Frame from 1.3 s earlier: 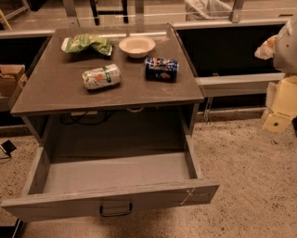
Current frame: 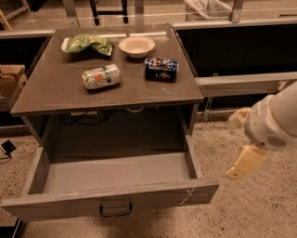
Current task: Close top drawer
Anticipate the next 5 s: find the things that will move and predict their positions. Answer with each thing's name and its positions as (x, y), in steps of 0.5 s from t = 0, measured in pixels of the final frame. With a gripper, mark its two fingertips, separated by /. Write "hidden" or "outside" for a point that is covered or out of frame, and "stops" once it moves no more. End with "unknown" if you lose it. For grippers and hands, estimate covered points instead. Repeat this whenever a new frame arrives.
gray top drawer with black handle: (114, 164) (114, 164) (114, 164) (114, 164) (114, 164) (114, 164) (114, 164) (114, 164) (114, 161) (114, 156) (114, 151)
robot gripper with yellow fingers: (229, 120)/(227, 176) (214, 147)/(213, 172) (212, 157)/(212, 161) (204, 174)/(204, 177) (196, 190)/(196, 194) (187, 199)/(187, 203) (177, 207)/(179, 212) (164, 212)/(166, 216) (158, 211)/(159, 214) (156, 204)/(157, 207) (153, 197)/(154, 201)

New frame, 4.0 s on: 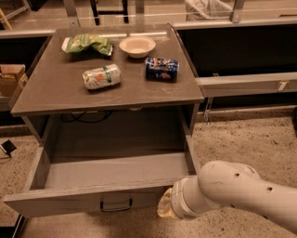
gray top drawer with black handle: (114, 161) (114, 156) (114, 151) (115, 148) (115, 147) (115, 143) (115, 140) (115, 138) (115, 136) (115, 131) (116, 129)
robot gripper with yellow fingers: (158, 211)/(159, 214) (156, 204)/(157, 207) (153, 197)/(154, 201) (151, 190)/(152, 193) (150, 180)/(150, 183) (148, 176)/(149, 179) (147, 173)/(148, 176) (147, 172)/(147, 175) (146, 171)/(147, 173) (153, 151)/(147, 192) (154, 147)/(146, 195)

